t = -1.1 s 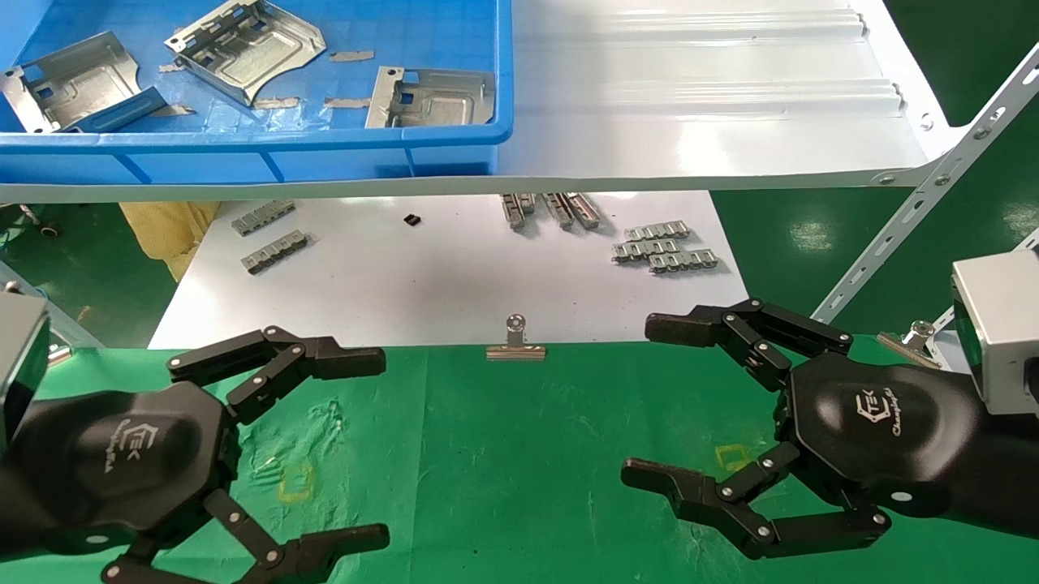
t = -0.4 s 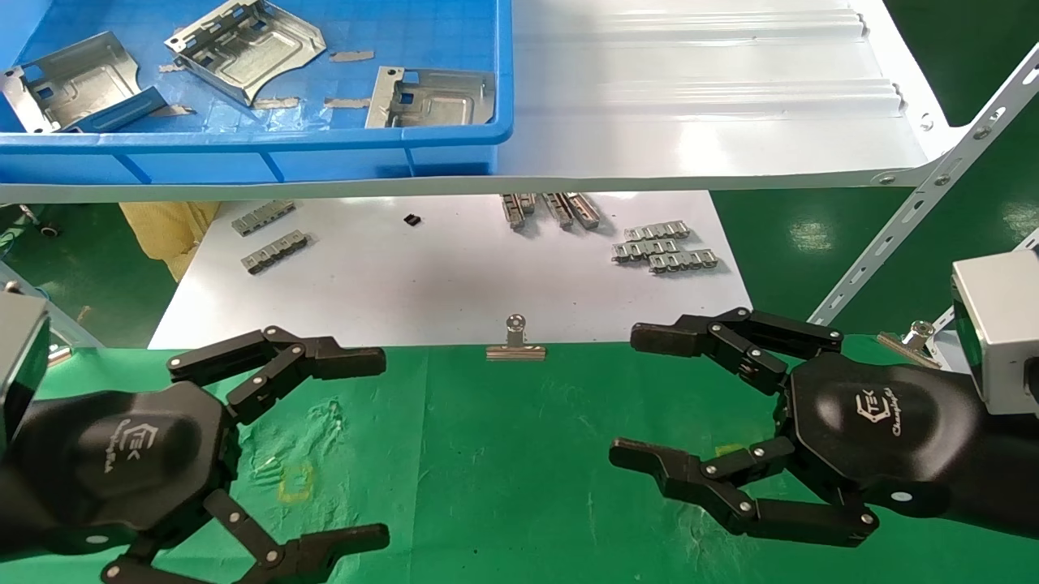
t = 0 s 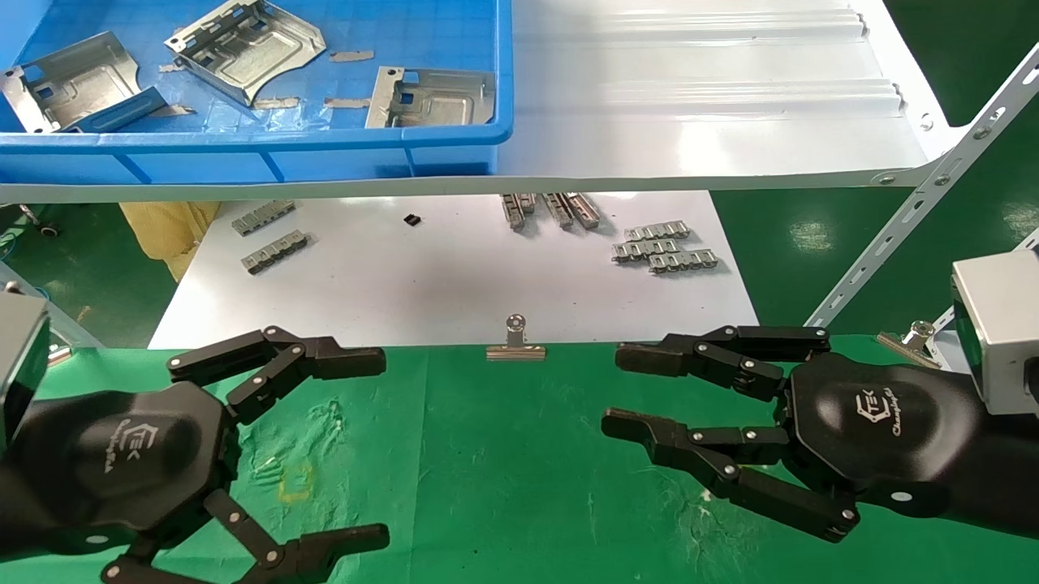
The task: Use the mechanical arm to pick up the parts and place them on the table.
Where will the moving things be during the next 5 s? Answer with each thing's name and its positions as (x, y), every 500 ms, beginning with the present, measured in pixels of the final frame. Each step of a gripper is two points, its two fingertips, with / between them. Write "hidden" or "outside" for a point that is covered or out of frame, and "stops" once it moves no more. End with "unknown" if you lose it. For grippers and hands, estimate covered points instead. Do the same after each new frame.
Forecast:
stamped silver metal bracket: (247, 47) (247, 47) (247, 47) (247, 47) (248, 46) (258, 31) (302, 43) (343, 170) (312, 396) (289, 489) (293, 479)
robot's left gripper: (366, 523)/(364, 377) (369, 199)/(337, 105) outside (263, 18)/outside (243, 30)/(196, 1) (229, 13)/(209, 2) outside (338, 104)/(334, 90) (320, 367)/(321, 354) (303, 439)/(305, 429) (305, 445)/(307, 431)
robot's right gripper: (613, 424)/(623, 346) (609, 393)/(612, 371) (609, 385)/(611, 378) (609, 390)/(612, 373) (611, 414)/(619, 353) (622, 449)/(637, 330) (630, 465)/(647, 322) stops

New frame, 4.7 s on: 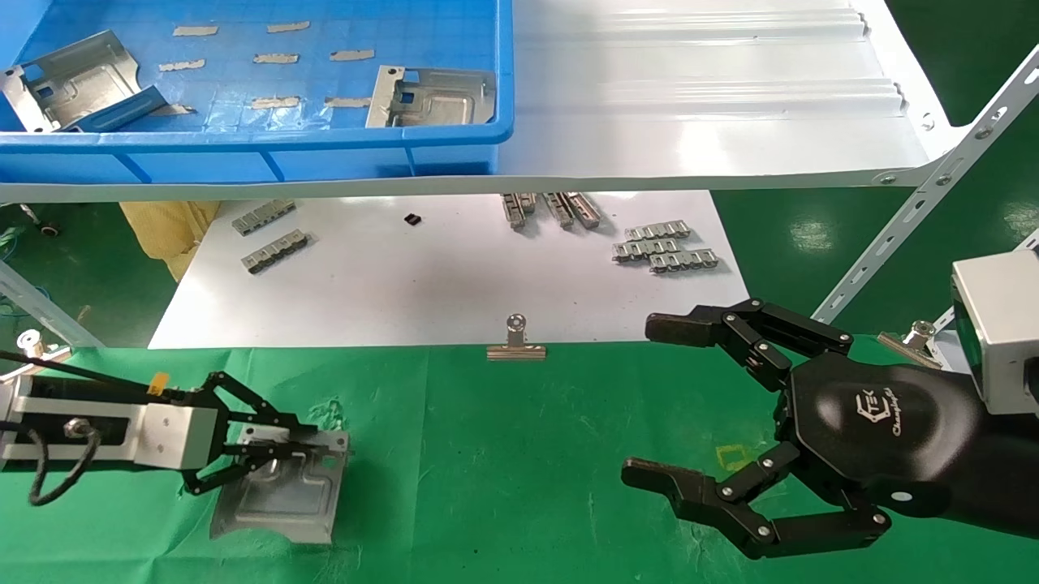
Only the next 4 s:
robot's left gripper: (303, 438)/(305, 428) (309, 443)/(311, 421) (311, 423)/(306, 374) (321, 433)/(313, 360) (346, 432)/(335, 347) (362, 440)/(350, 344) (368, 479)/(360, 359) (367, 542)/(367, 390) (367, 536)/(367, 387)

